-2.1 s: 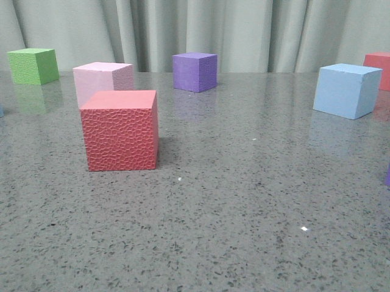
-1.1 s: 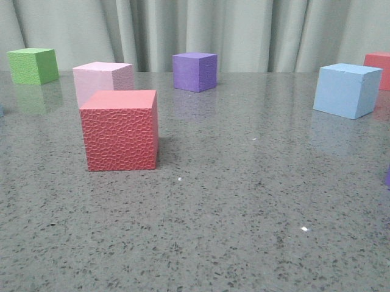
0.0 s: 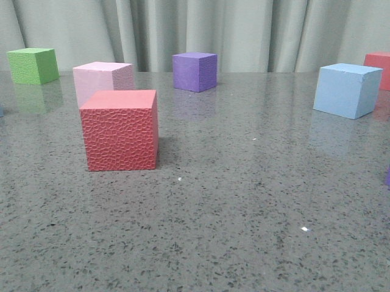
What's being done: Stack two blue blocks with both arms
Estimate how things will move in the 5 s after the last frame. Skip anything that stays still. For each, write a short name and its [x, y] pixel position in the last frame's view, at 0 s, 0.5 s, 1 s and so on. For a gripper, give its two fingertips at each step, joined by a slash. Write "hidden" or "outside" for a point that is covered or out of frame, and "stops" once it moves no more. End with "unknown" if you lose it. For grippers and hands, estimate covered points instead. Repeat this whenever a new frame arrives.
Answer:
light blue block with creased corner: [347, 91] [347, 91] [347, 91] [347, 91] [347, 91] [347, 91] [347, 91] [347, 91] [348, 91] [348, 91] [317, 82]
robot's right gripper: outside outside outside outside outside outside [369, 10]/outside [358, 54]/[386, 53] [342, 76]/[369, 75] [342, 85]/[364, 83] [333, 45]/[357, 49]

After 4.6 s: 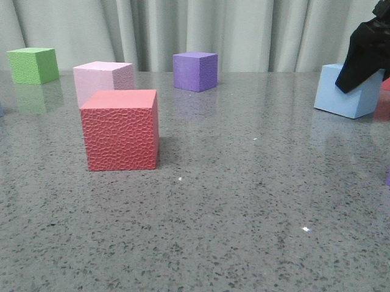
light blue block with creased corner: [349, 91] [308, 79] [267, 68] [237, 70] [229, 85] [227, 90] [225, 92] stops
robot's right gripper: [342, 85]/[364, 83] [322, 26]/[347, 33] [252, 26]/[288, 33] [214, 64]/[250, 70] [212, 79]/[247, 85] [210, 79]/[248, 86] [207, 74]/[250, 83] [218, 12]/[265, 21] outside outside outside

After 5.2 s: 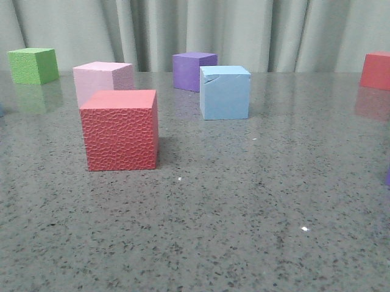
light blue block: [0, 95] [0, 95] [0, 95] [0, 95] [0, 95] [0, 95] [0, 95] [0, 95] [0, 80] hidden hidden

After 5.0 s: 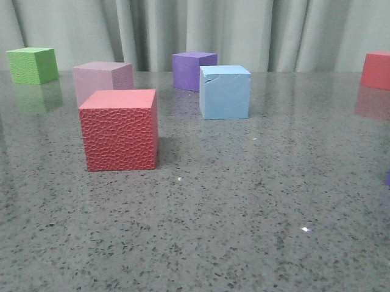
light blue block: hidden [187, 0] [222, 18] [225, 18] [225, 18] [222, 26] [222, 26] [221, 32] [224, 33] [224, 33] [216, 41]
robot's left gripper: outside outside outside outside outside outside/[213, 0] outside/[213, 2] [202, 2]/[211, 10] [204, 2]/[213, 10] [206, 2]/[215, 10] [198, 14]/[206, 23]

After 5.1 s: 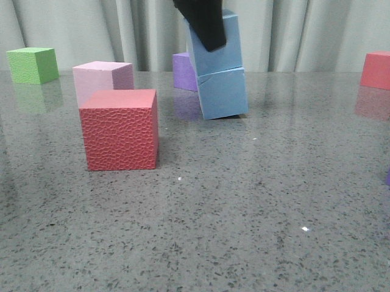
light blue block: [214, 43] [213, 42] [221, 47] stops
robot's left gripper: [196, 14]/[204, 24] [196, 14]/[203, 24] [202, 9]/[214, 25] outside outside outside outside outside outside outside outside

